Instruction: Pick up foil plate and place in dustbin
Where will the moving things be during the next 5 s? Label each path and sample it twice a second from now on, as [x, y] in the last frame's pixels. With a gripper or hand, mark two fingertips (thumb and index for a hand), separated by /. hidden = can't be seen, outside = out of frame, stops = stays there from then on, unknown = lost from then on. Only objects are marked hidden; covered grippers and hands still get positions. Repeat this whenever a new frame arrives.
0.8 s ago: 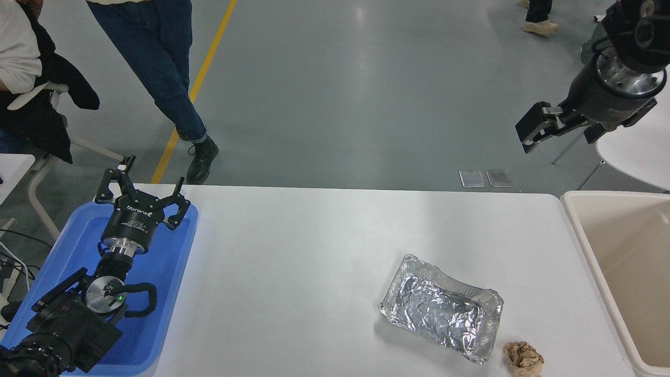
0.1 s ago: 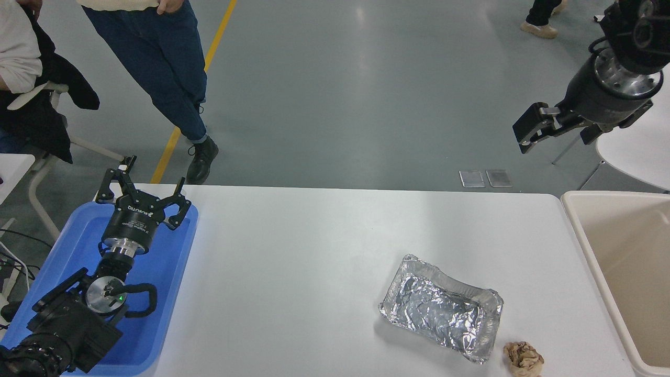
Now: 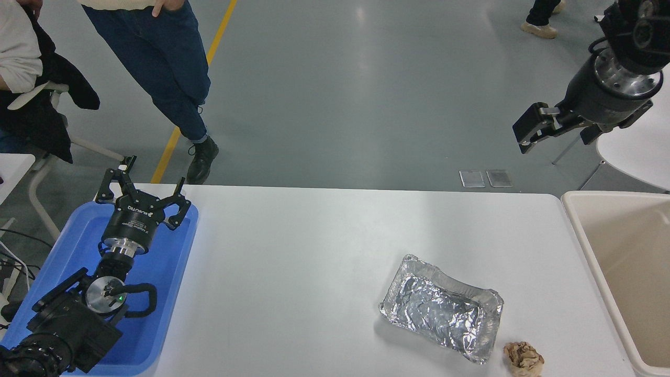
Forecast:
aluminium foil tray: [441, 308] [441, 308] [441, 308] [441, 308] [441, 308] [441, 308] [441, 308] [440, 315] [438, 309] [462, 293] [502, 208]
robot's right gripper: [527, 146]/[585, 138] [524, 143]/[582, 135] [486, 143]/[539, 144] [492, 188]/[541, 191] [489, 276]/[530, 286] [485, 314]/[524, 327] [482, 332]/[494, 337] [488, 334]/[488, 334] [487, 327]/[487, 327] [515, 304]/[515, 304] [567, 210]/[567, 210]

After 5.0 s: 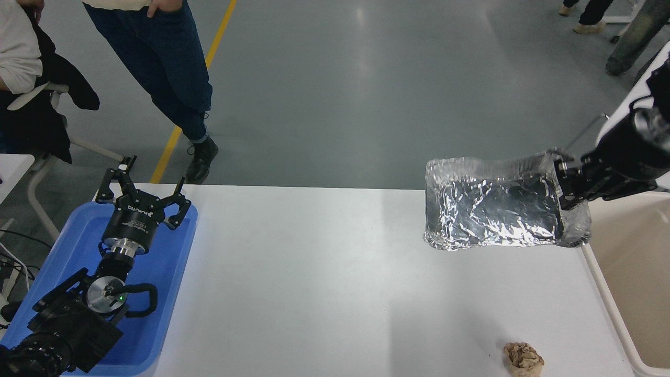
aluminium foil tray: [505, 202] [528, 141] [609, 137] [656, 173] [665, 226] [666, 244] [663, 254] [639, 299] hidden hidden hidden
left hand: [42, 14]/[38, 23] [42, 14]/[38, 23] [43, 14]/[38, 23] [43, 14]/[39, 24] [44, 16]/[40, 25] [77, 31]/[73, 39] [160, 63]/[158, 73] [266, 87]/[262, 96] [397, 104]/[390, 112] [514, 132]/[506, 141] [601, 143]/[595, 153]
right hand: [149, 17]/[164, 13] [150, 16]/[165, 12] [149, 16]/[165, 12] [148, 17]/[164, 13] [148, 18]/[164, 14] [163, 17]/[178, 13] [213, 12]/[226, 7] [300, 9]/[313, 3] outside outside [641, 70]/[643, 80]
robot's right gripper: [570, 203]/[570, 203] [600, 142]/[600, 142] outside outside outside outside outside outside outside outside [661, 258]/outside

